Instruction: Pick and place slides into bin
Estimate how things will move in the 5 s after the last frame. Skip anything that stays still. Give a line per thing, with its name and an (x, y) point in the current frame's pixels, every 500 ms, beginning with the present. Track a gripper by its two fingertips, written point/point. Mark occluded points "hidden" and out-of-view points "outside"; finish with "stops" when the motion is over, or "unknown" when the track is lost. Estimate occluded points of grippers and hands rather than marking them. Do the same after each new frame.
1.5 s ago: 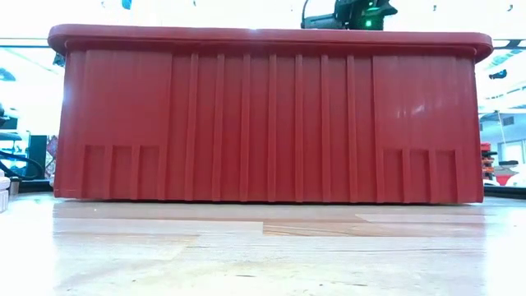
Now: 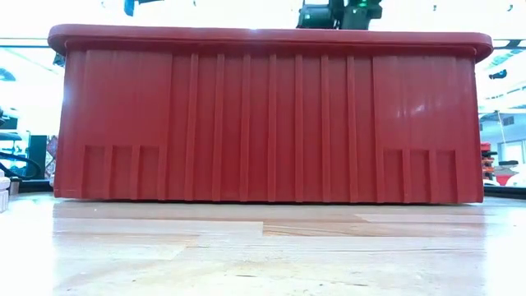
right gripper: (330, 119)/(345, 119) (325, 135)/(340, 136) (320, 151)/(335, 153) (320, 162)/(335, 163) (321, 169)/(335, 171) (321, 169)/(335, 171) (321, 164)/(336, 166) (322, 159)/(337, 160) (322, 154)/(337, 156) stops

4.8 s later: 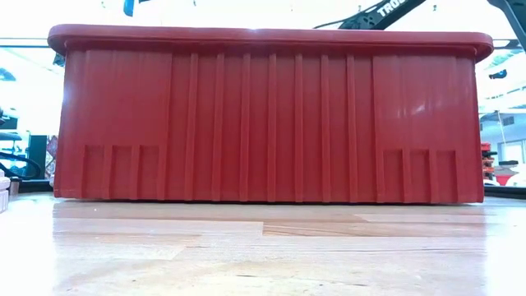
left gripper: outside outside outside (174, 9)/(169, 9) (175, 7)/(169, 7) (174, 5)/(169, 6) (162, 8)/(156, 8) (126, 25)/(115, 35) (127, 72)/(107, 77) (113, 111)/(86, 115) (100, 142)/(73, 147)
right gripper: (322, 153)/(337, 155) (325, 149)/(339, 151) (327, 146)/(342, 148) (330, 145)/(345, 147) (336, 156)/(351, 157) (338, 150)/(353, 152) (343, 138)/(357, 140) (345, 122)/(360, 123) (345, 117)/(360, 118) (344, 111)/(358, 113) (344, 111)/(358, 113)

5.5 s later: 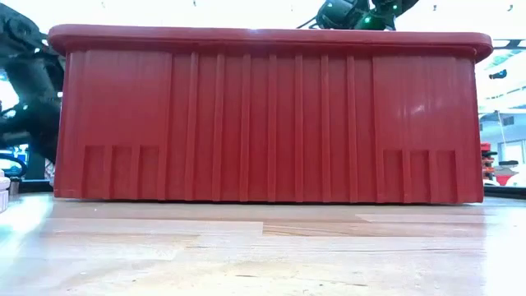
left gripper: (95, 171)/(66, 176) (99, 174)/(71, 179) (104, 174)/(75, 179) (103, 174)/(81, 179) (101, 175)/(88, 179) (103, 169)/(94, 173) (108, 158)/(100, 162) (111, 133)/(103, 137) (109, 64)/(103, 69) (117, 14)/(114, 20) (153, 40)/(149, 45)
right gripper: (344, 111)/(358, 113) (344, 111)/(358, 113) (344, 111)/(358, 113) (344, 111)/(358, 113) (344, 111)/(358, 113) (344, 111)/(358, 113) (344, 111)/(358, 113) (342, 109)/(357, 111) (335, 99)/(349, 101) (329, 78)/(341, 82) (336, 59)/(346, 62)

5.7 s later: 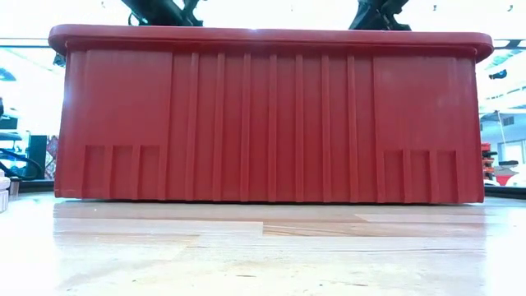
left gripper: (204, 76)/(197, 80) (205, 103)/(197, 106) (208, 124)/(197, 127) (215, 136)/(195, 139) (219, 140)/(189, 143) (212, 99)/(182, 103) (238, 20)/(222, 26) outside outside outside outside
right gripper: (346, 33)/(352, 35) (357, 28)/(361, 31) (363, 25)/(367, 28) (363, 26)/(367, 29) (363, 27)/(367, 30) (364, 28)/(368, 30) (357, 18)/(359, 21) outside outside outside outside

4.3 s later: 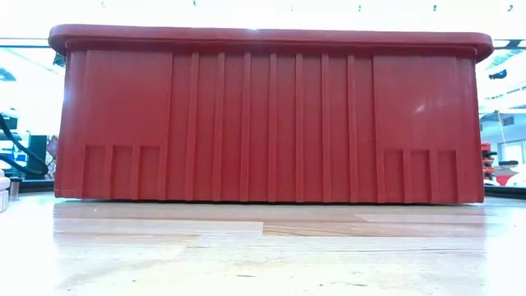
pale pink slide sandal: (2, 192) (2, 192) (2, 192) (2, 192) (2, 192) (2, 190) (8, 72) hidden hidden hidden (215, 1)

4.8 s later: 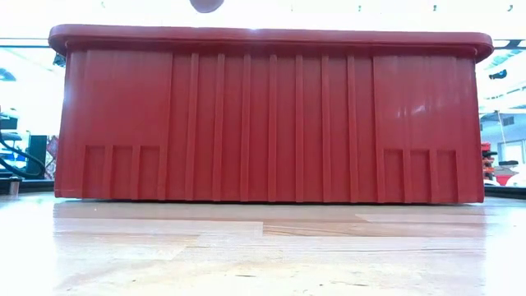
pale pink slide sandal: (206, 0) (227, 3) (246, 4) (251, 2) (250, 0) (248, 0) (247, 0) (246, 0) (247, 6) (247, 12) hidden

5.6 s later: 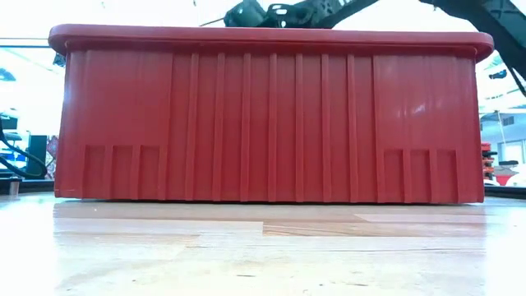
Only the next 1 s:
right gripper: (219, 111)/(227, 115) (226, 132)/(237, 135) (230, 144)/(243, 147)

